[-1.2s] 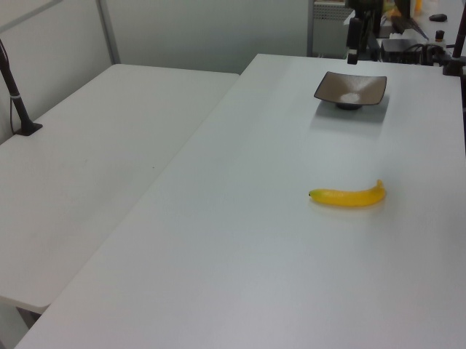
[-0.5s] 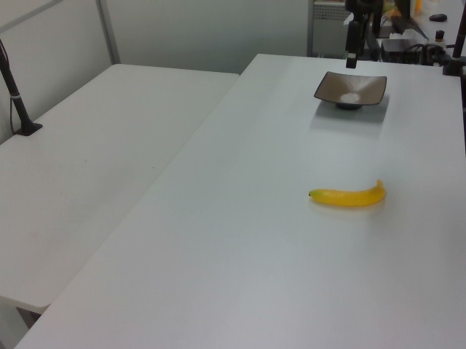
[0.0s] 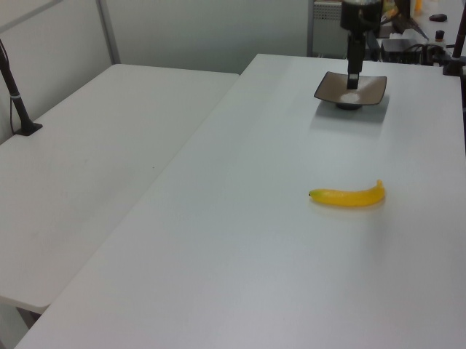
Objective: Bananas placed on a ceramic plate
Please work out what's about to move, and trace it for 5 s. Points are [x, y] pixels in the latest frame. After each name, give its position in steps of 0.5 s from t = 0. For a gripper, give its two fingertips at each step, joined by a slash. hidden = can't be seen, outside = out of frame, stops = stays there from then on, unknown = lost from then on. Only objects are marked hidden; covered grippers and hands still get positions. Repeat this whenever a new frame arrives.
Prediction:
yellow banana: [349, 197] [349, 197] [349, 197] [349, 197] [349, 198] [349, 197] [352, 161] [365, 75] [371, 49] [356, 51] [350, 65]
gripper: [352, 75]/[352, 90] [356, 114]/[357, 131] [350, 151]/[348, 169] [340, 181]/[336, 199] [341, 192]/[338, 207] [340, 198]/[339, 205] [342, 165]/[340, 172] [358, 78]/[358, 82] [365, 52]/[365, 55] [348, 50]/[347, 54] [343, 63]/[342, 67]

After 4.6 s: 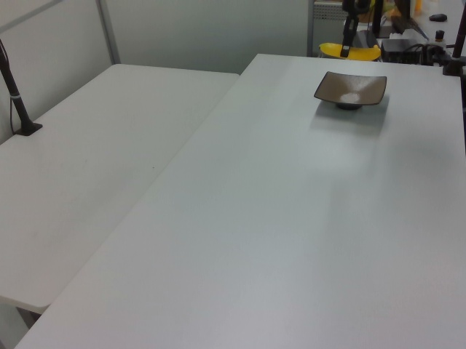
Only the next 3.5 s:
yellow banana: [350, 53] [350, 70] [349, 83] [349, 91] stops
gripper: [344, 54]/[344, 58] [342, 69]/[341, 73] [343, 85]/[341, 89] [342, 85]/[340, 93] [353, 54]/[348, 65] [372, 22]/[363, 32] [379, 28]/[368, 38] [360, 48]/[349, 59]

